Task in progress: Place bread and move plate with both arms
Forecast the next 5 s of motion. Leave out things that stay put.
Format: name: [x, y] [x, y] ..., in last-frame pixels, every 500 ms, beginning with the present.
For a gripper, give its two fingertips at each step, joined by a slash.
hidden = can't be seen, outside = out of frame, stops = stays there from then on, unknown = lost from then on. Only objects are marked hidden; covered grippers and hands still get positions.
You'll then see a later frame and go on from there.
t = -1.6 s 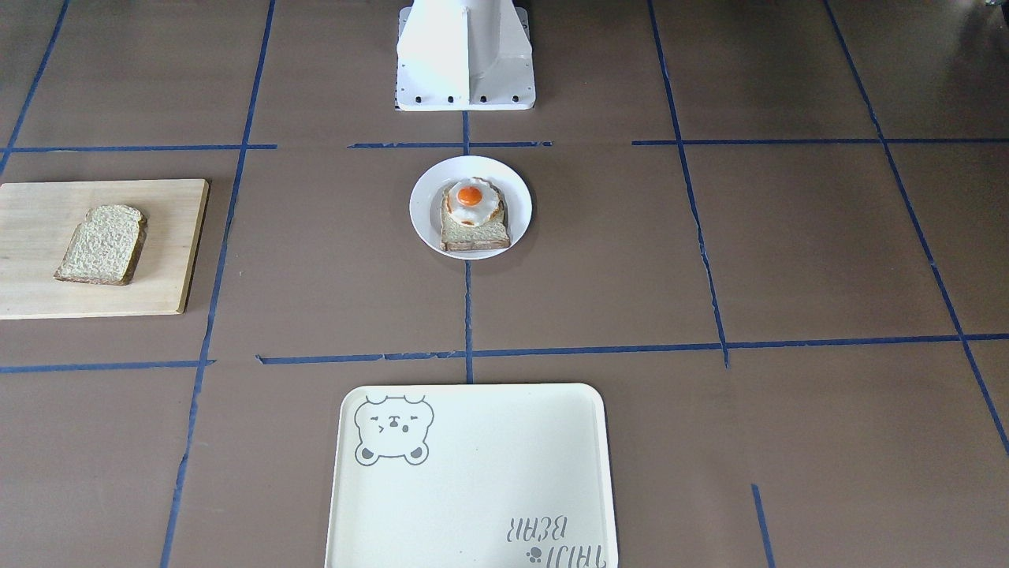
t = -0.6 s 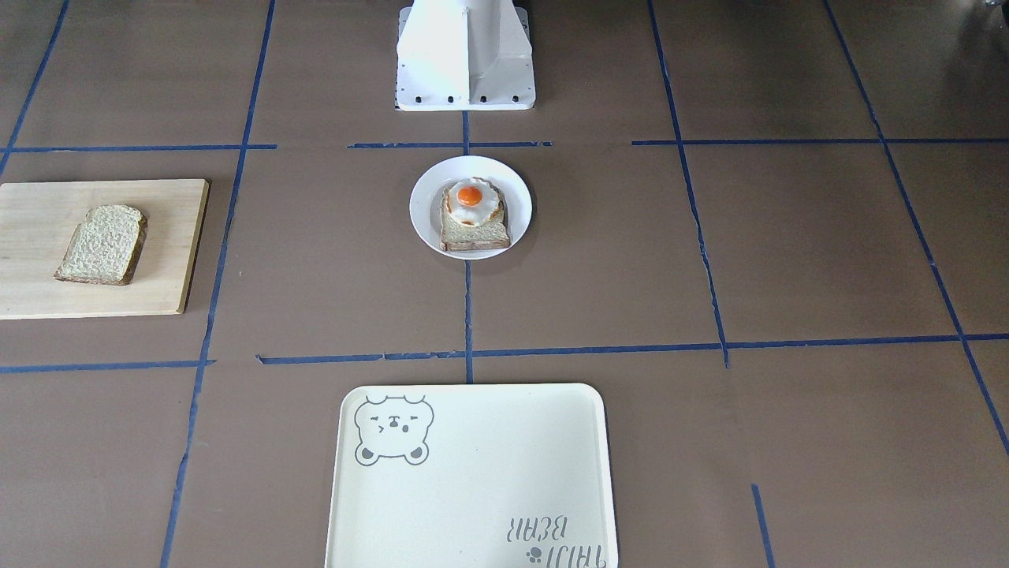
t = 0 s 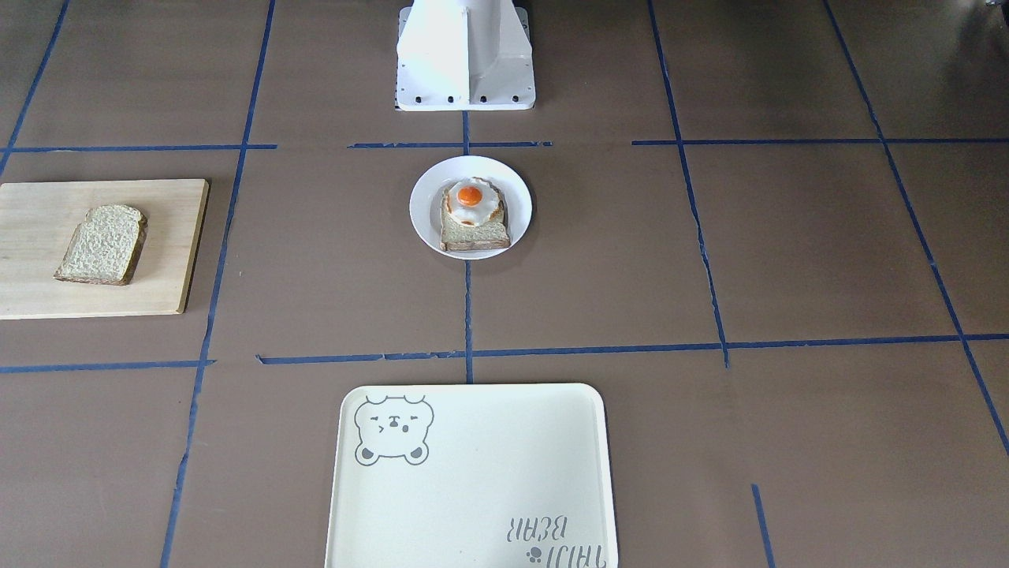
robot's right gripper: outside outside outside outside outside [32, 211]/outside [71, 215]/[27, 223] [98, 229]/[56, 234] [97, 236]/[58, 239] [91, 240]/[76, 241] [87, 240]/[83, 240]

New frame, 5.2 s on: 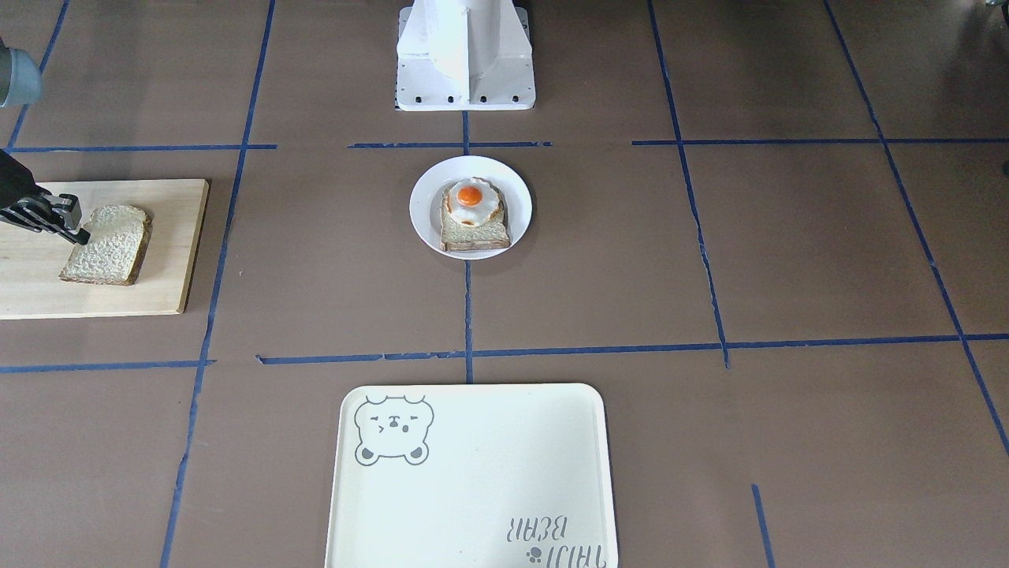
plain bread slice: [107, 245] [127, 242] [148, 239] [182, 233] [312, 206] [442, 178] [469, 183] [475, 193] [476, 199] stops
robot's right gripper: [87, 240]/[83, 240] [87, 238]/[84, 238] [95, 231]/[93, 232] [147, 226]/[145, 226] [274, 209]/[273, 210] [420, 170]/[419, 171] [447, 165]/[446, 166] [446, 184]/[445, 185] [447, 191]/[445, 192] [447, 191]/[446, 192] [450, 190]/[439, 198]

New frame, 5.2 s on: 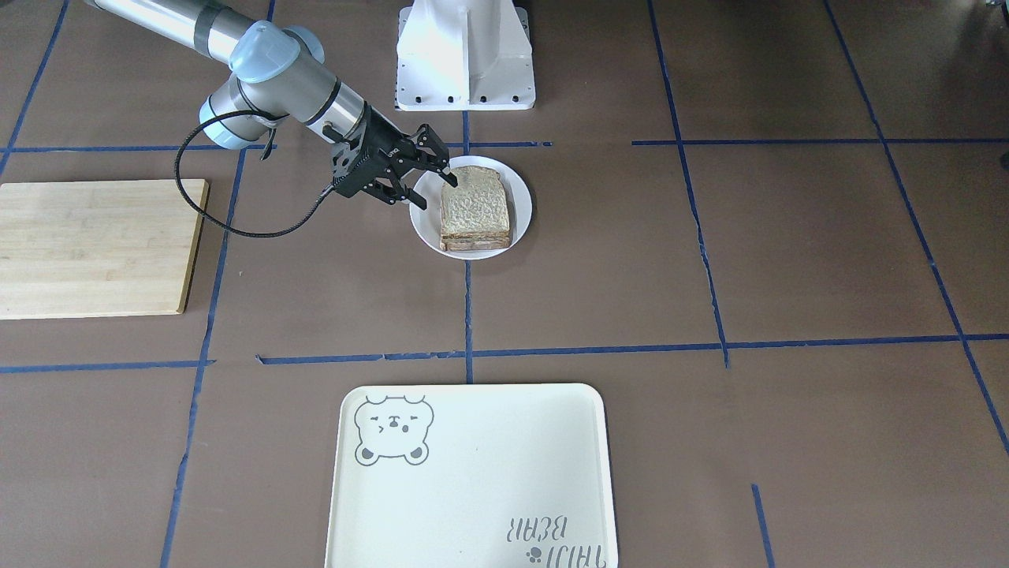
robot's left gripper: outside/[1003, 166] [947, 176]/[893, 168] [769, 181]/[725, 176] [640, 199]/[609, 196] [580, 197]/[556, 188] [546, 203]/[528, 193] [535, 205]/[520, 196] [531, 204]/[518, 197] [523, 204]/[514, 199] [515, 202]/[506, 197] [511, 200]/[506, 197]
robot's right gripper: [452, 186]/[431, 202] [414, 191]/[373, 218] [307, 195]/[264, 216] [247, 191]/[203, 208] [238, 189]/[193, 205] [234, 189]/[190, 205] stops

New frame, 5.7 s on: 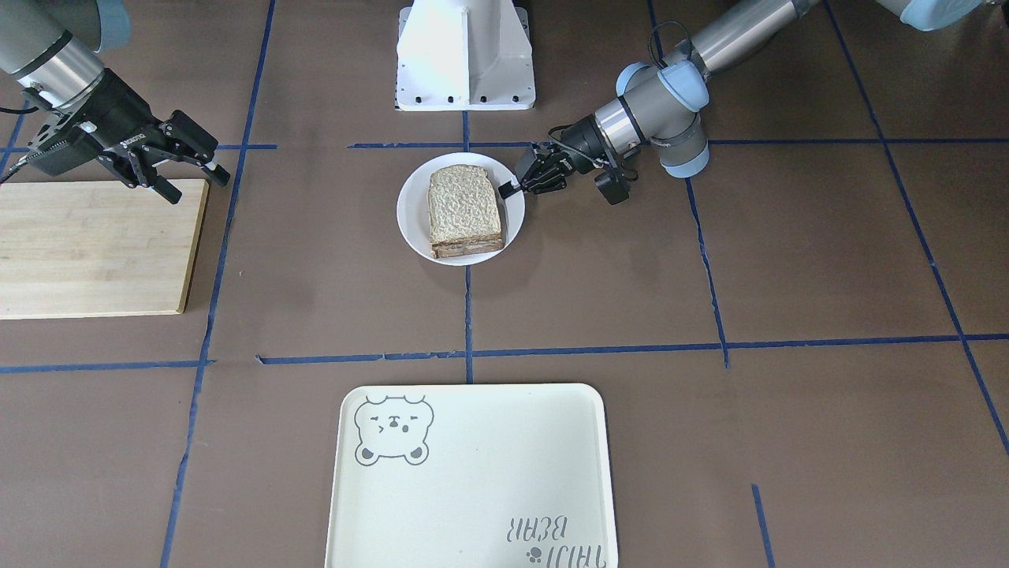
plain bread slice: [465, 207] [481, 288] [491, 403] [494, 444] [495, 455] stops
round white plate: [460, 208] [475, 289] [487, 401] [490, 442] [490, 453] stops
bread slice with fried egg: [465, 218] [484, 297] [494, 412] [497, 453] [498, 463] stops
robot's left gripper: [503, 196]/[501, 195] [517, 265]/[516, 264] [525, 370]/[523, 371] [522, 412]/[520, 412] [518, 417]/[517, 418] [539, 401]/[533, 404] [559, 385]/[550, 390] [636, 383]/[621, 390] [800, 379]/[782, 383] [944, 365]/[911, 361] outside
robot's right gripper: [225, 182]/[181, 199] [221, 182]/[177, 198] [220, 182]/[176, 198] [220, 182]/[175, 198] [218, 182]/[174, 198] [210, 180]/[167, 196] [204, 181]/[160, 196] [154, 201]/[109, 209] [61, 212]/[2, 218] outside outside

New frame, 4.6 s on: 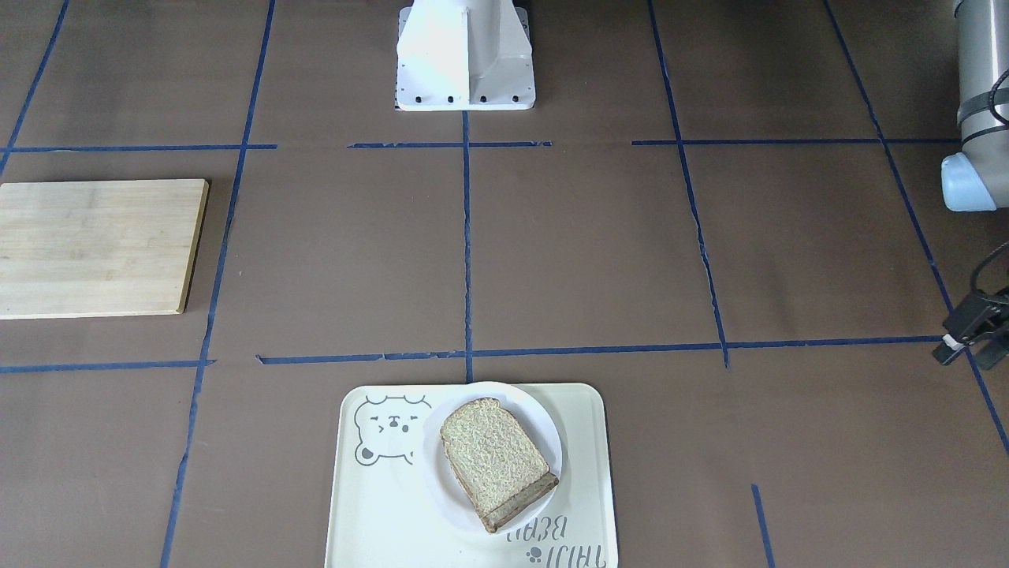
robot's left gripper: [973, 365]/[936, 360] outside outside outside outside/[1003, 156] outside outside outside outside outside outside

